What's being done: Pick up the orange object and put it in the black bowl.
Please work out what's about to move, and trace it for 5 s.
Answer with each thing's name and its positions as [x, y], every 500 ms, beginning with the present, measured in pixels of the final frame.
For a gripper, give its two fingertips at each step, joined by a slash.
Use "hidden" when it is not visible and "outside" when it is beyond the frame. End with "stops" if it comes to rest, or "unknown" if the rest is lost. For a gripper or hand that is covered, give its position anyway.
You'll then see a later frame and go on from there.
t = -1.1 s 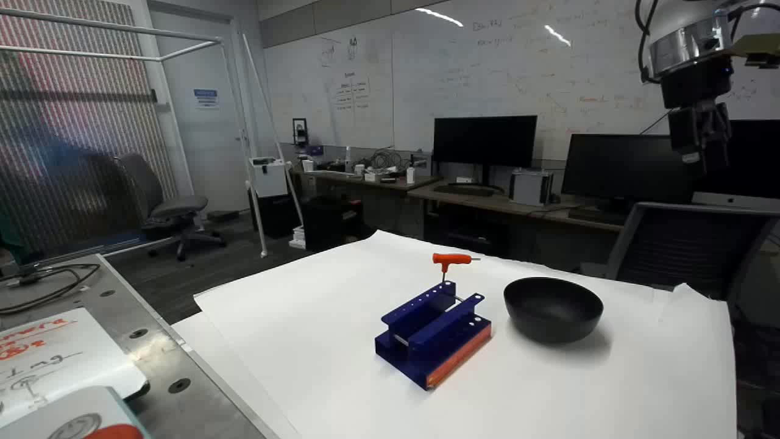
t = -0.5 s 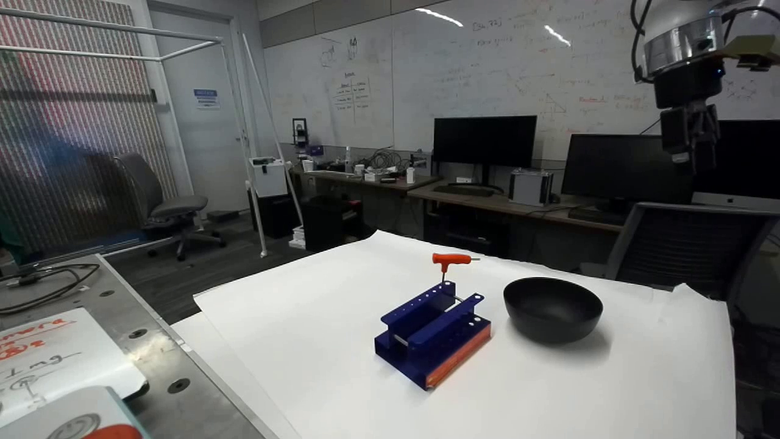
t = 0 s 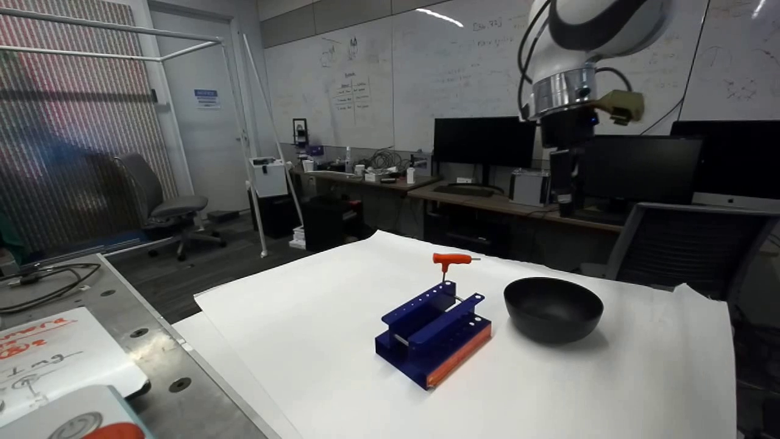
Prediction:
orange T-handle hex key: [451, 268] [451, 268] [451, 268] [451, 268] [450, 265] [447, 251] [457, 211] [488, 224] [528, 232] [563, 221] [565, 232]
gripper: [580, 210]/[571, 218] [504, 228]/[502, 239] [468, 250]/[469, 260] [455, 263]/[457, 271] [452, 266]/[452, 269] [450, 260]/[449, 262] [460, 198]/[456, 199] [493, 221]/[488, 224] [530, 230]/[522, 234] [568, 212]/[558, 218] [570, 223]/[559, 229]

